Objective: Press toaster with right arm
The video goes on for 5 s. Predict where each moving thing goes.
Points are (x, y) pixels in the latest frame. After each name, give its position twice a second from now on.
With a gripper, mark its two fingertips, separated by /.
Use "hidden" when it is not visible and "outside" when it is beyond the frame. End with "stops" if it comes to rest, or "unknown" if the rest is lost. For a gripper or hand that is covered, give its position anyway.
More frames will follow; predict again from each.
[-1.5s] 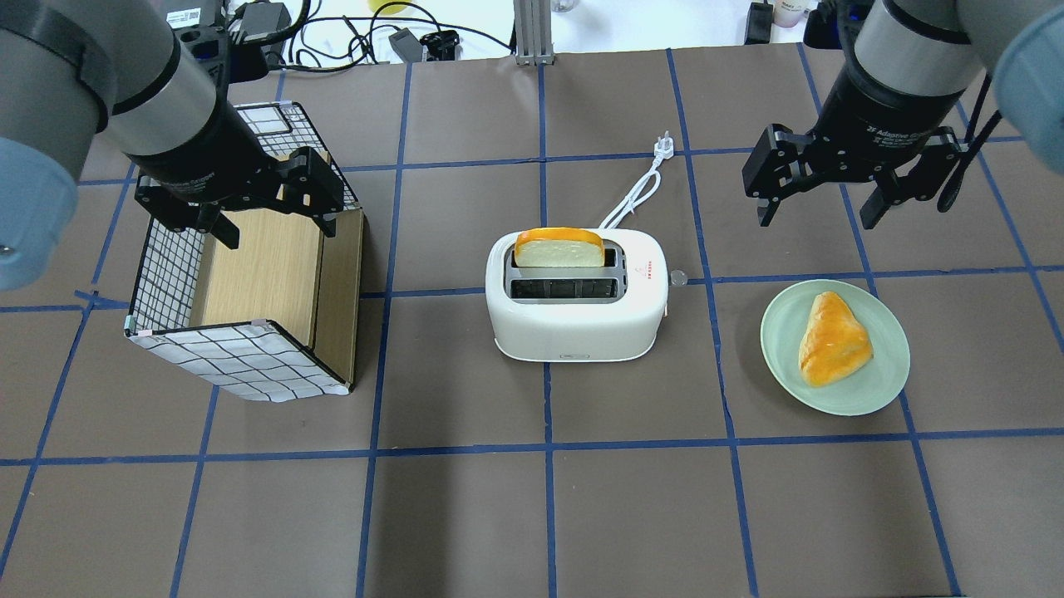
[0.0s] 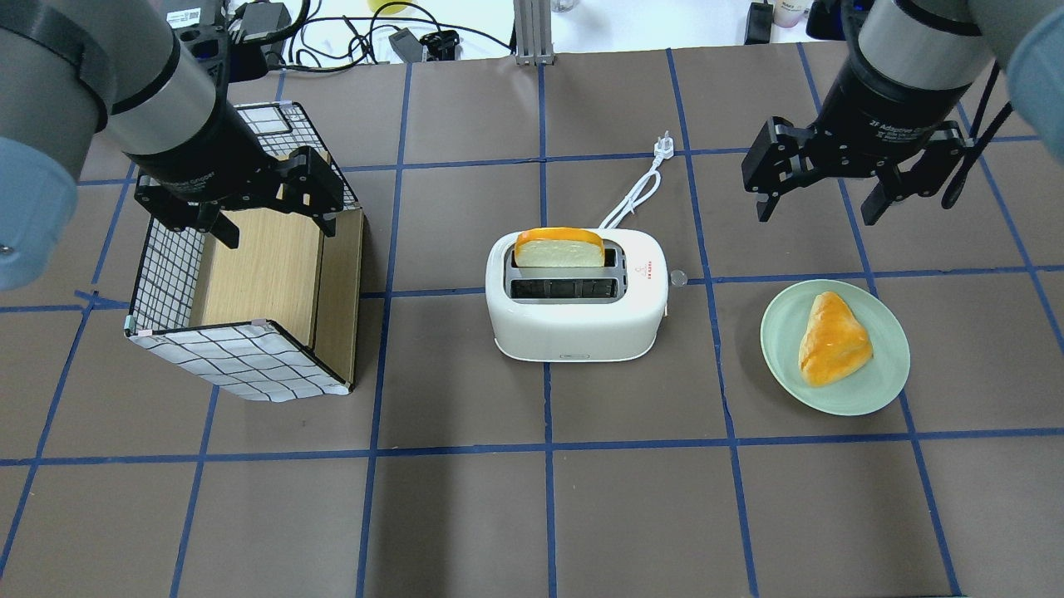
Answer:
robot's right gripper: (765, 214)/(861, 217) (753, 218)/(847, 223) (752, 223)/(832, 228) (763, 248)/(770, 248) (723, 263)/(723, 263) (707, 278)/(707, 278) (694, 282)/(694, 282) (686, 287)/(686, 287) (683, 292)/(683, 292) stops

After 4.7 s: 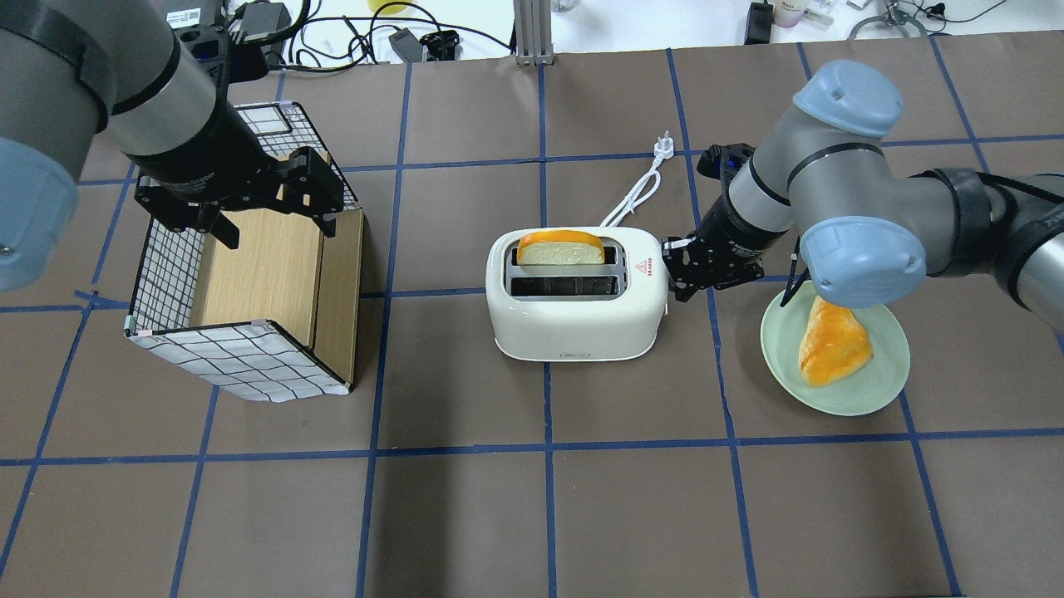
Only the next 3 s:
robot's right gripper: (681, 294)/(682, 294) (681, 296)/(682, 296) (682, 296)/(682, 296) (688, 286)/(689, 287) (704, 258)/(743, 264) (737, 248)/(818, 256) (763, 251)/(854, 258)

